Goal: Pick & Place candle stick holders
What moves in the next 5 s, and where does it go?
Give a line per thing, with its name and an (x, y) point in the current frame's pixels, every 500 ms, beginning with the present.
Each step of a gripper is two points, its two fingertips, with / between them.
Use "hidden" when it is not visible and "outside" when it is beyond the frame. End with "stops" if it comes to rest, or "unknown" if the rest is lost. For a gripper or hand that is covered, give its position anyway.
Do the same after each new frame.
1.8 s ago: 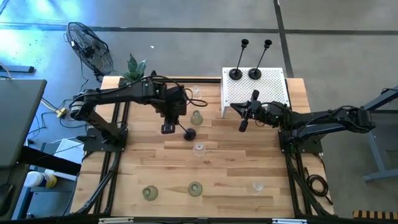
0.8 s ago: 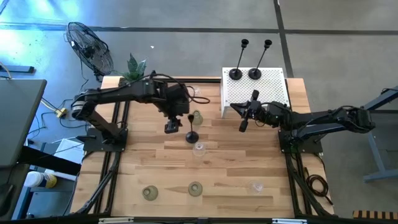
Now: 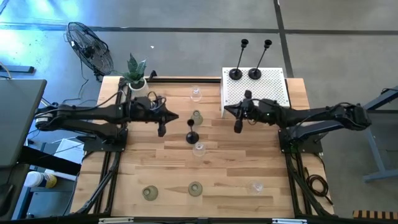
tall black candlestick holder: (192, 133) (192, 133) (192, 133) (192, 133) (192, 133) (192, 133) (192, 134) (200, 125) (230, 103) (273, 82) (276, 70)
robot's left gripper: (178, 115)/(178, 116) (185, 124)/(185, 124) (186, 120)/(186, 120) (184, 118)/(184, 118) stops
robot's right gripper: (224, 107)/(224, 107) (214, 116)/(214, 116) (196, 126)/(198, 118) (192, 129)/(194, 118) (190, 130)/(191, 119) (186, 131)/(186, 122) (186, 128)/(186, 124) (191, 116)/(191, 112) (238, 87)/(240, 83) (275, 65)/(279, 63) (277, 51)/(281, 50)

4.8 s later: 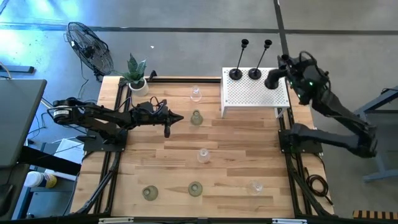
tall black candlestick holder: (277, 73) (275, 65) stops
robot's right gripper: (278, 56)/(282, 55) (278, 46)/(282, 46) (280, 45)/(285, 46) (280, 46)/(285, 46) (280, 47)/(285, 47) (278, 48)/(287, 48) (278, 50)/(288, 51) (277, 60)/(288, 60) (275, 70)/(278, 70) (240, 114)/(240, 114) (248, 156)/(248, 156)

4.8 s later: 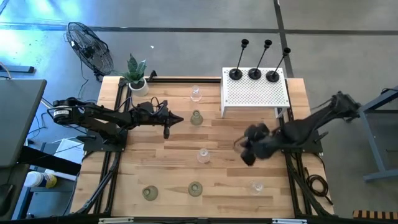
clear glass candle holder: (256, 187) hidden hidden hidden hidden hidden hidden hidden (259, 83) stops
robot's right gripper: (241, 145)/(241, 145) (256, 177)/(258, 176) (255, 188)/(266, 182) (253, 188)/(265, 182) (253, 190)/(259, 186) (241, 166)/(246, 161) (242, 105)/(247, 101) (255, 88)/(261, 84) (258, 81)/(263, 78) stops

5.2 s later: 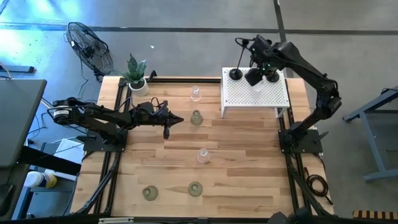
robot's left gripper: (184, 120)/(184, 120) (184, 120)/(184, 120) (183, 107)/(183, 107) (190, 98)/(192, 101) (193, 87)/(199, 94) (193, 84)/(199, 91) (193, 81)/(199, 89) (191, 79)/(197, 86) (191, 81)/(197, 88) (193, 81)/(198, 87) (194, 83)/(198, 89)
robot's right gripper: (256, 78)/(263, 73) (253, 80)/(260, 75) (235, 100)/(236, 99) (230, 106)/(230, 106) stops

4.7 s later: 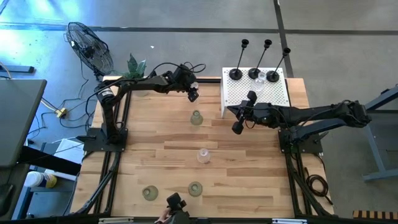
clear glass candle holder: (195, 91) (196, 93) (196, 93) (193, 87) (200, 99) (208, 116) (216, 134) stops
robot's left gripper: (193, 83)/(197, 89) (194, 82)/(198, 88) (194, 83)/(198, 88) (192, 78)/(195, 83) (200, 88)/(202, 95) (217, 117)/(217, 124) (220, 125)/(221, 132) (219, 125)/(219, 135) (207, 124)/(207, 127) (194, 117)/(194, 117) (191, 116)/(191, 116)
robot's right gripper: (227, 107)/(227, 107) (227, 107)/(227, 107) (227, 107)/(227, 107) (227, 107)/(227, 107) (232, 107)/(232, 107) (234, 111)/(234, 111) (234, 113)/(234, 113) (234, 114)/(234, 114) (228, 120)/(228, 120) (220, 135)/(223, 129) (214, 136)/(221, 126)

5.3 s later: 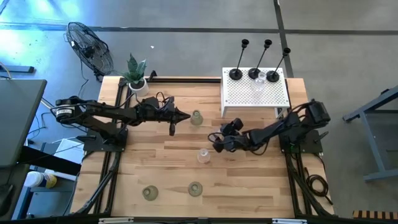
clear glass candle holder: (215, 134) (215, 134) (216, 131) (226, 113) (235, 94) (241, 83) stops
robot's right gripper: (212, 134)/(220, 125) (211, 132)/(215, 127) (210, 130)/(213, 125) (237, 91)/(242, 88) (235, 81)/(240, 79) (237, 78)/(242, 76) (237, 77)/(242, 75) (237, 77)/(243, 75) (237, 76)/(245, 72) (241, 81)/(246, 77) (218, 138)/(218, 136)

